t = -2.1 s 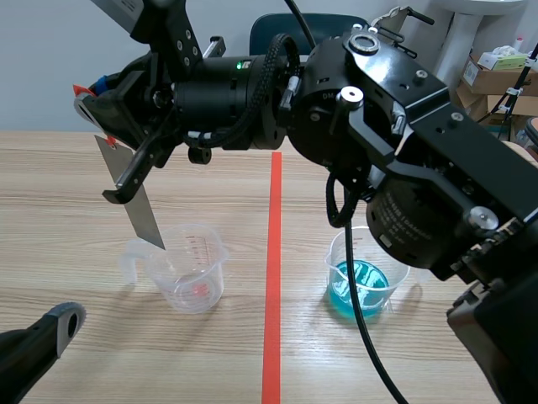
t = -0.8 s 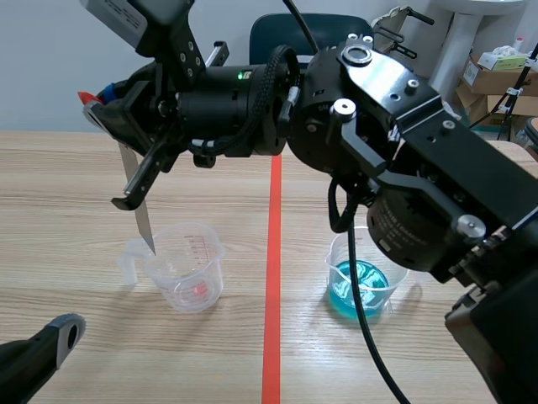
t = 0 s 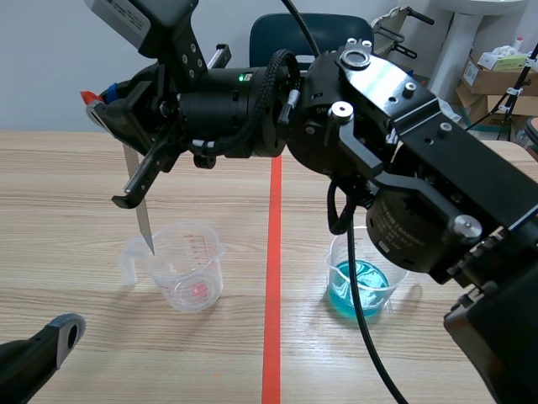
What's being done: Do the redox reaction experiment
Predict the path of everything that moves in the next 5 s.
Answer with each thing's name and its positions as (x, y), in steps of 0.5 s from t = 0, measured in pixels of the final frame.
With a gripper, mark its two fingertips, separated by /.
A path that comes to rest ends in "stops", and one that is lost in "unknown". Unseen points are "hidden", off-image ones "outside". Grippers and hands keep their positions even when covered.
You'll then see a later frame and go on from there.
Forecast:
metal strip with red ribbon: (129, 183) (130, 176) (124, 143) (136, 123) (153, 109) (179, 122) (178, 151) (178, 168) (170, 183) (165, 188) (164, 209)
robot's right gripper: (101, 111)/(102, 110) (95, 102)/(96, 101) (68, 47)/(69, 46) outside outside outside (137, 34)/(137, 34) (145, 67)/(145, 66) (132, 89)/(133, 88) (130, 99)/(131, 98) (134, 126)/(134, 125)

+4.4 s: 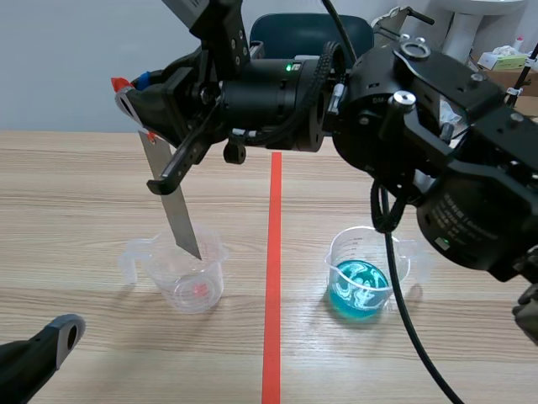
metal strip with red ribbon: (166, 183) (164, 205) (162, 226) (161, 247) (154, 253) (130, 277) (133, 270) (134, 264) stops
robot's right gripper: (129, 93)/(130, 92) (134, 121)/(134, 120) (132, 154)/(133, 154) (122, 195)/(122, 194) (113, 205)/(114, 205) (99, 250)/(148, 193) (104, 256)/(152, 198) stops

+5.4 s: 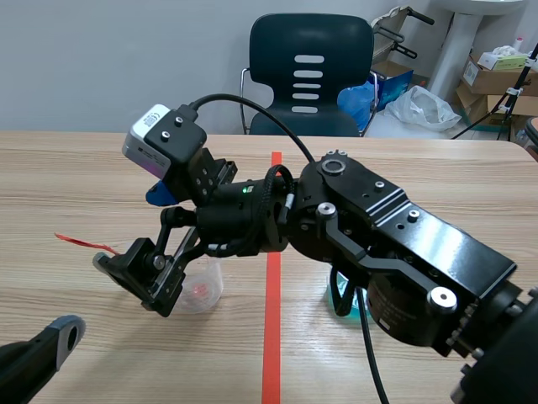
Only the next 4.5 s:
robot's left gripper: outside/(59, 310) outside/(59, 310) outside/(59, 311) outside/(29, 296) outside outside/(12, 165) outside/(85, 185) outside/(89, 191) stops
robot's right gripper: (104, 255)/(151, 197) (104, 255)/(151, 197) (98, 232)/(148, 171) (202, 117)/(252, 66) (399, 60)/(449, 26) (447, 125)/(500, 97) (450, 114)/(519, 69) (403, 162)/(469, 112) (393, 158)/(461, 101) (410, 151)/(481, 93)

